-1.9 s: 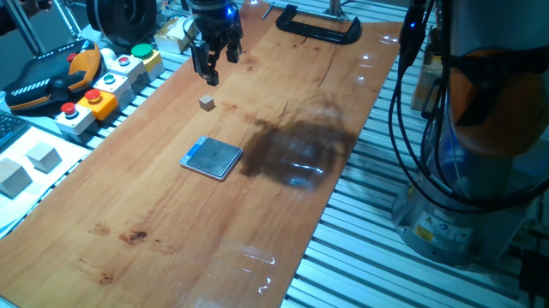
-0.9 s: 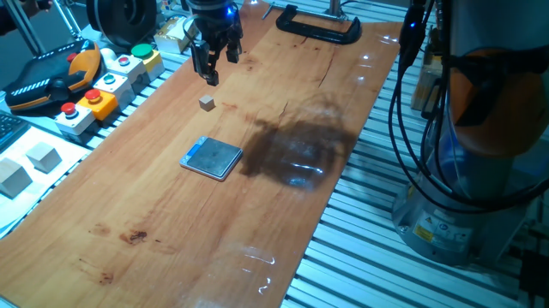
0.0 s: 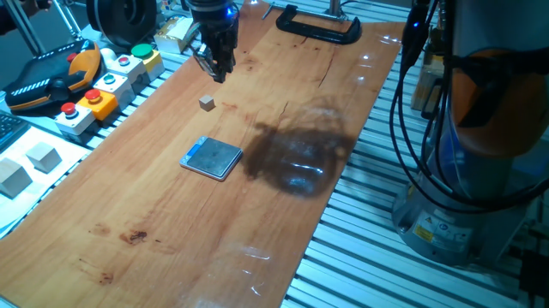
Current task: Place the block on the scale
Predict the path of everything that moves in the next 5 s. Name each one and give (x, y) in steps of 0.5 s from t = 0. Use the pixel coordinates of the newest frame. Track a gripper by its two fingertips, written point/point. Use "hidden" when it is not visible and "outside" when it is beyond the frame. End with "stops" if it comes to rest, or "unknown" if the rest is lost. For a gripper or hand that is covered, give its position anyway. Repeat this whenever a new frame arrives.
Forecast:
gripper: (219, 79)/(227, 70) (224, 75)/(224, 75) (222, 79)/(222, 79) (220, 84)/(220, 84) (221, 90)/(221, 90) stops

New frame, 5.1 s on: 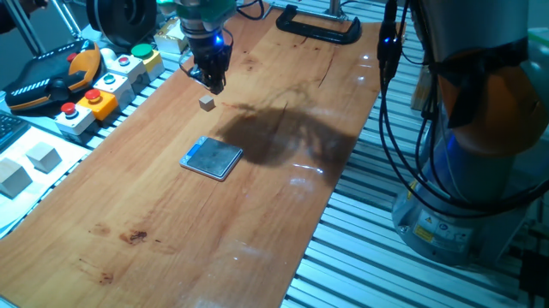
gripper: (217, 90)/(217, 90) (217, 90)/(217, 90) (213, 92)/(218, 88) (206, 98)/(222, 86) (204, 103)/(222, 90) (203, 104)/(221, 90) (202, 105)/(220, 92) (201, 107)/(219, 94) stops

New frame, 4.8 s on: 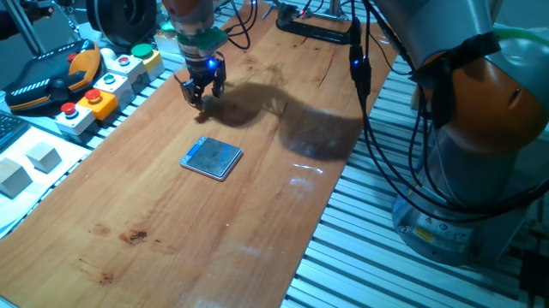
small wooden block: (207, 103) (207, 103) (207, 102) (207, 100) (208, 103) (210, 111) (211, 120) (212, 128) (213, 136) (213, 143) (211, 146)
gripper: (200, 109)/(217, 97) (202, 109)/(216, 99) (205, 106)/(213, 101) (205, 104)/(212, 98) (206, 107)/(214, 101) (207, 114)/(216, 108) (209, 126)/(218, 119) (210, 133)/(219, 126) (210, 140)/(219, 134) (209, 146)/(219, 140) (208, 149)/(218, 143)

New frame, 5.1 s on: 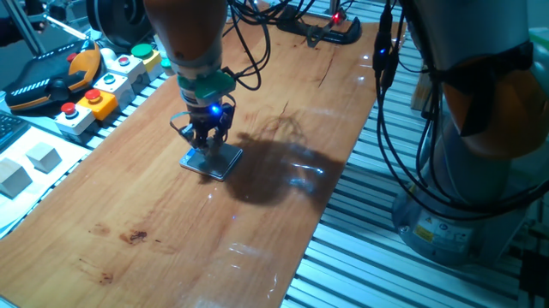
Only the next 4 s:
gripper: (207, 149)/(218, 143) (206, 152)/(217, 146) (206, 152)/(217, 146) (206, 153)/(217, 147) (201, 154)/(220, 144) (200, 144)/(220, 132) (205, 126)/(218, 118) (214, 103)/(214, 103) (216, 95)/(217, 95)

